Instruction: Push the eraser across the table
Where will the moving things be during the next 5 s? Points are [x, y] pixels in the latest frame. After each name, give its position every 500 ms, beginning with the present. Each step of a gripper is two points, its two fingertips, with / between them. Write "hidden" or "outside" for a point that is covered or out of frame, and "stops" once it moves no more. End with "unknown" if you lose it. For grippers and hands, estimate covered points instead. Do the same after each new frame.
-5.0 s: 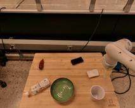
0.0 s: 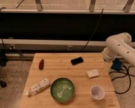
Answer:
robot's right gripper: [104, 69]/[99, 56] [104, 69]/[99, 55] [105, 68]/[99, 55] [105, 68]/[99, 54] [106, 68]/[100, 54] [106, 67]/[100, 54] [107, 67]/[101, 53] [108, 66]/[101, 53] [108, 66]/[102, 53] [109, 66]/[102, 52] [109, 65]/[102, 52]

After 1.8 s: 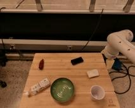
robot's right gripper: [106, 68]/[100, 54] [106, 67]/[100, 54] [107, 67]/[100, 53] [108, 66]/[101, 53] [108, 66]/[101, 53] [109, 66]/[102, 53] [109, 65]/[102, 52] [110, 65]/[102, 52] [100, 65]/[94, 52] [93, 63]/[90, 57] [88, 61]/[86, 59]

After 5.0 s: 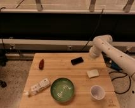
black rectangular eraser: [77, 61] [77, 61] [77, 61] [77, 61] [77, 61] [77, 61] [76, 61] [75, 61] [73, 61] [72, 61] [70, 62]
robot's right gripper: [88, 61]/[86, 59] [84, 61]/[83, 59] [82, 60]/[81, 58] [82, 59]/[81, 57] [84, 59]/[83, 57] [84, 60]/[83, 58] [82, 61]/[81, 59] [80, 61]/[79, 60] [78, 62]/[77, 60] [77, 62]/[76, 60] [76, 62]/[75, 61]

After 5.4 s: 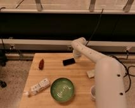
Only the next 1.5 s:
black rectangular eraser: [69, 62] [67, 62] [65, 62] [64, 62]
robot's right gripper: [75, 63]/[74, 61] [73, 63]/[72, 61] [71, 63]/[70, 62] [68, 64]/[67, 62]

